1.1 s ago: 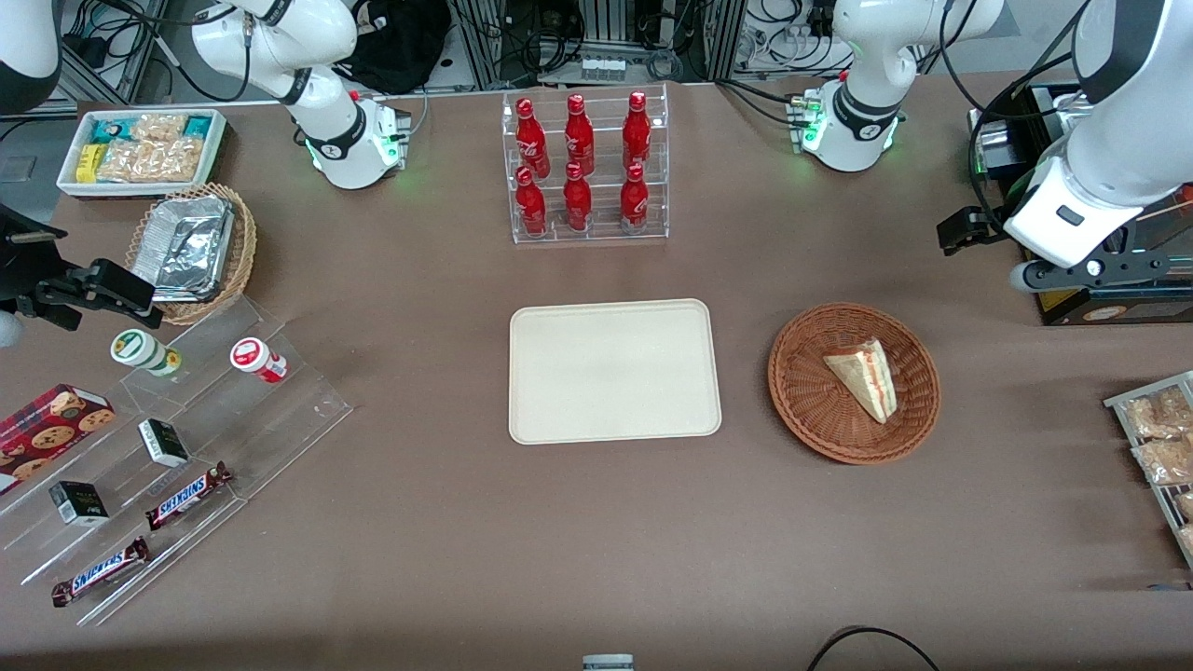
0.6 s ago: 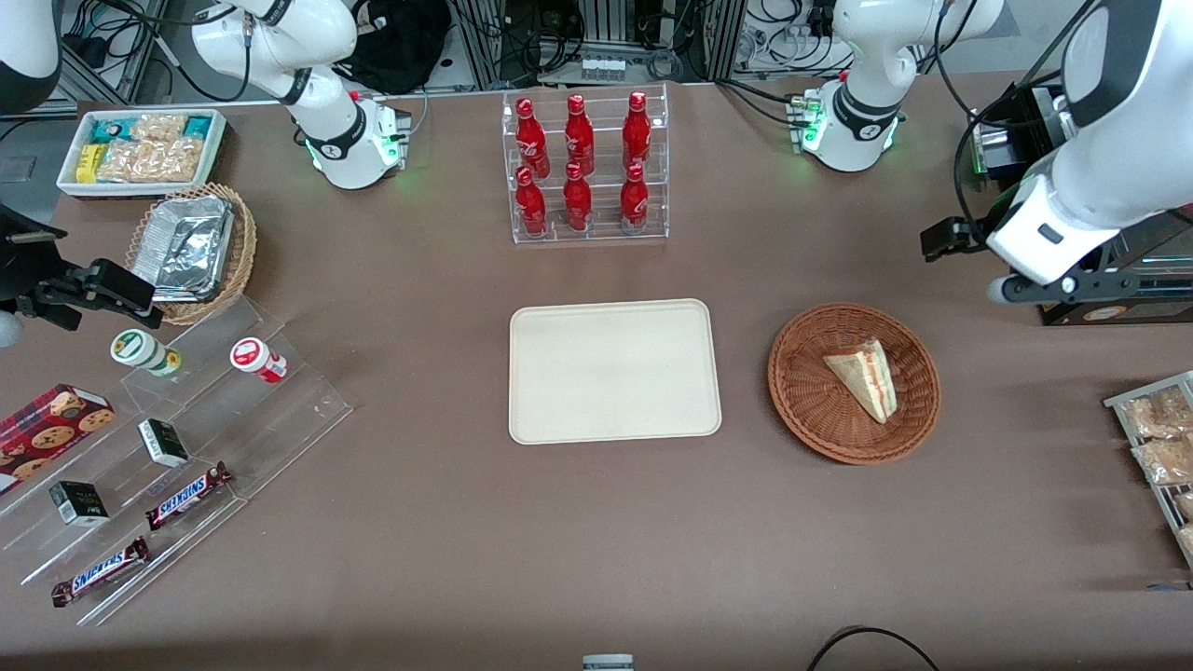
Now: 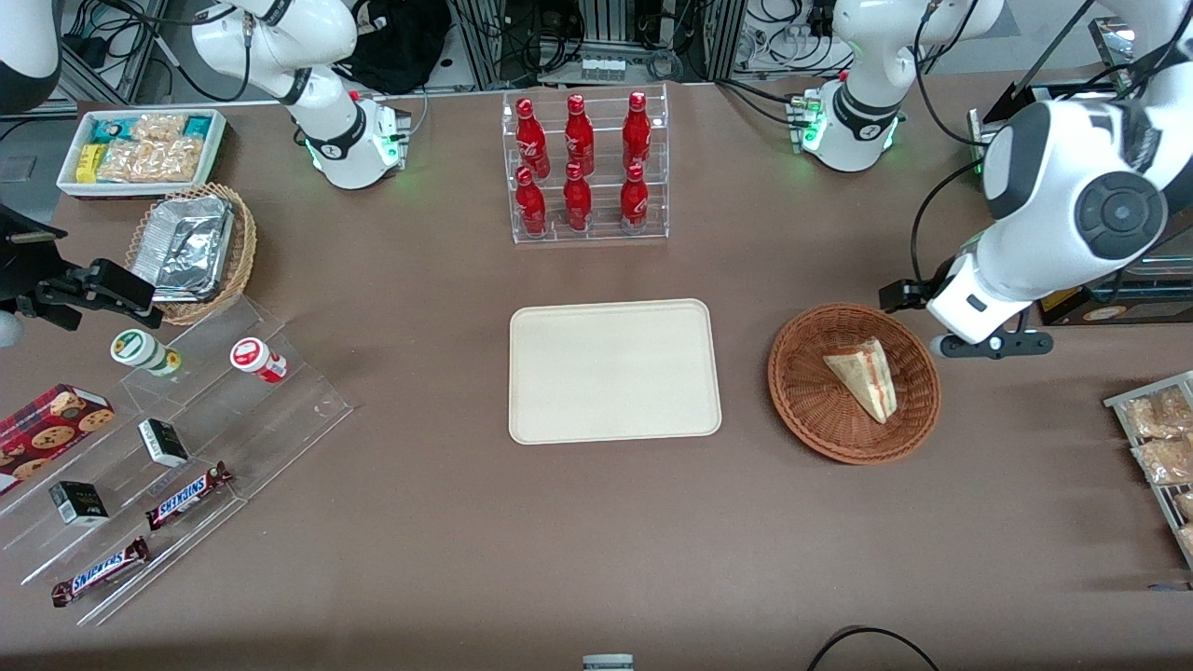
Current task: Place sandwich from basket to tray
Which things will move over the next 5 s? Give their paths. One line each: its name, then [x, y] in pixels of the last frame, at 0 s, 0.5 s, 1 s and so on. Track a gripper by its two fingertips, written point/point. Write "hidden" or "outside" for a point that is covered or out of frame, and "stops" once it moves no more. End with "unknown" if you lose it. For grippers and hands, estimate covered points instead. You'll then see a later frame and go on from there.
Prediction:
triangular sandwich: [863, 376] [863, 376] [863, 376] [863, 376] [863, 376] [866, 376] [862, 369] [806, 356] [728, 364] [651, 373] [618, 371]
gripper: [889, 308]/[950, 305] [863, 331]/[917, 327] [860, 355]/[905, 334] [857, 368]/[892, 337] [848, 372]/[880, 343] [857, 369]/[870, 357] [870, 350]/[876, 345] [803, 333]/[811, 330] [722, 339]/[730, 337] [646, 346]/[654, 344] [610, 347]/[617, 345]

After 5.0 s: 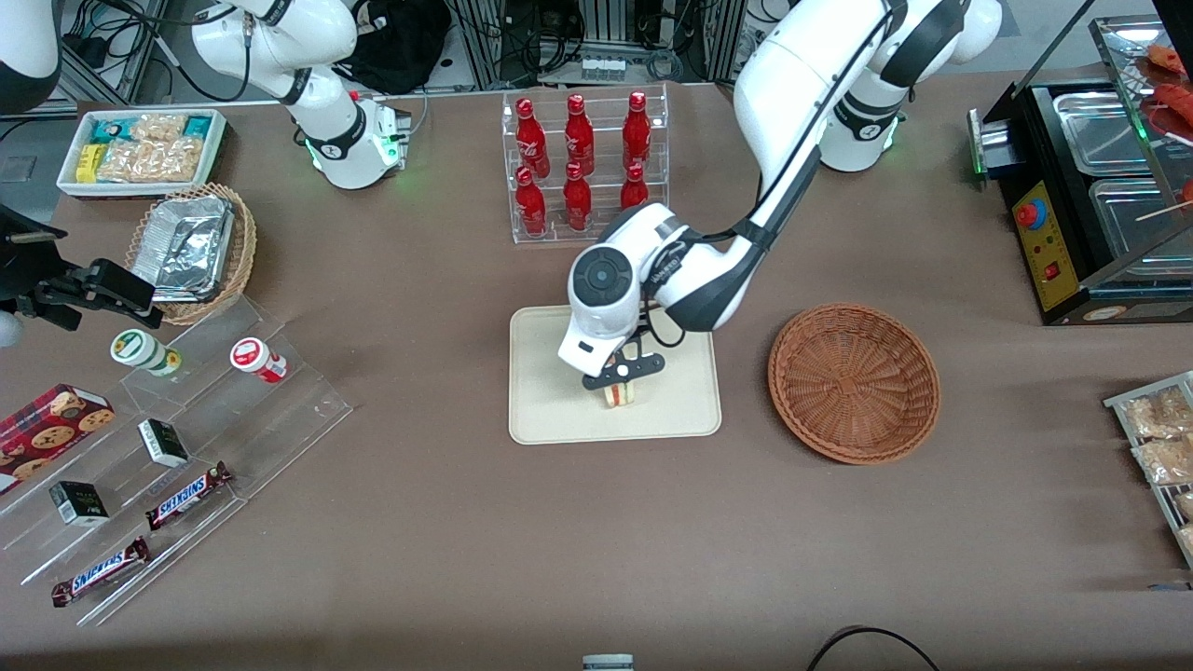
gripper: [609, 347]/[616, 345] [606, 357]/[613, 354] [602, 360]/[610, 358] [596, 359]/[611, 354] [586, 355]/[634, 339] [655, 360]/[707, 339] [746, 371]/[802, 351] [813, 358]/[873, 341] [872, 312]/[938, 302] [931, 267]/[1003, 262] [991, 229]/[1067, 226]

